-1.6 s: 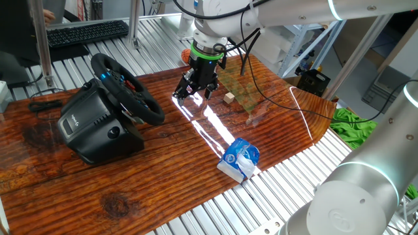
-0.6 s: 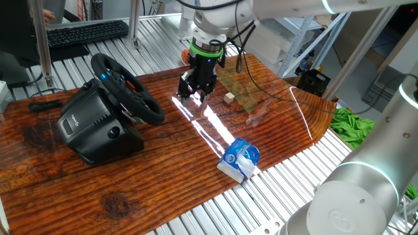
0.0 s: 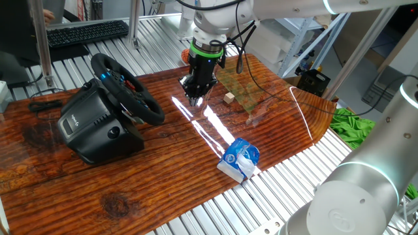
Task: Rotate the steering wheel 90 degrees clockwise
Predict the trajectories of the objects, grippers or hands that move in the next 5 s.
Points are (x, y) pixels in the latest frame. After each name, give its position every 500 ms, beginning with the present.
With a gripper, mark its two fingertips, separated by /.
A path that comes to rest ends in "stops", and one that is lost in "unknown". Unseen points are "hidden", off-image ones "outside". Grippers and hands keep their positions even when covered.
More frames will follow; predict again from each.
gripper: (190, 106)/(193, 105) (190, 105)/(190, 105) (183, 104)/(183, 104) (175, 100)/(175, 100) (165, 98)/(165, 98) (156, 98)/(156, 98) (151, 98)/(151, 98) stops

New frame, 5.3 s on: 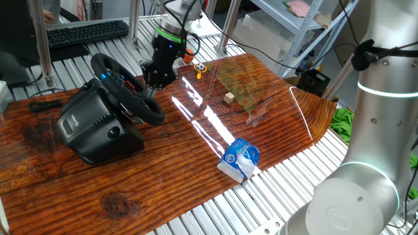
gripper: (148, 98)/(148, 98) (148, 98)/(148, 98) (148, 98)/(148, 98) (147, 99)/(147, 99) (142, 96)/(142, 96) (136, 88)/(136, 88) (126, 83)/(126, 83) (119, 79)/(119, 79) (114, 72)/(114, 72) stops

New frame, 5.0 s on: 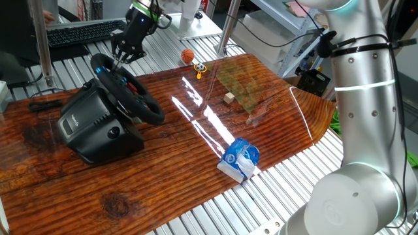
gripper: (113, 72)/(113, 72) (114, 72)/(114, 72) (118, 76)/(118, 76) (120, 77)/(120, 77) (122, 83)/(122, 83) (126, 82)/(126, 82) (126, 85)/(126, 85) (128, 85)/(128, 85) (129, 86)/(129, 86) (130, 87)/(130, 87) (133, 89)/(133, 89)

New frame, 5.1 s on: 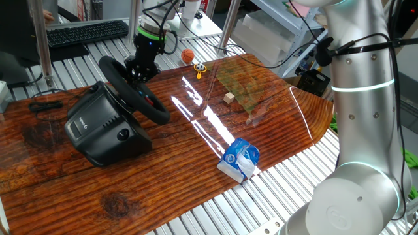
gripper: (133, 90)/(133, 90) (134, 91)/(134, 91) (135, 92)/(135, 92) (132, 90)/(132, 90) (128, 84)/(128, 84) (125, 81)/(125, 81) (128, 77)/(128, 77) (135, 77)/(135, 77) (145, 76)/(145, 76) (153, 76)/(153, 76) (156, 76)/(156, 76)

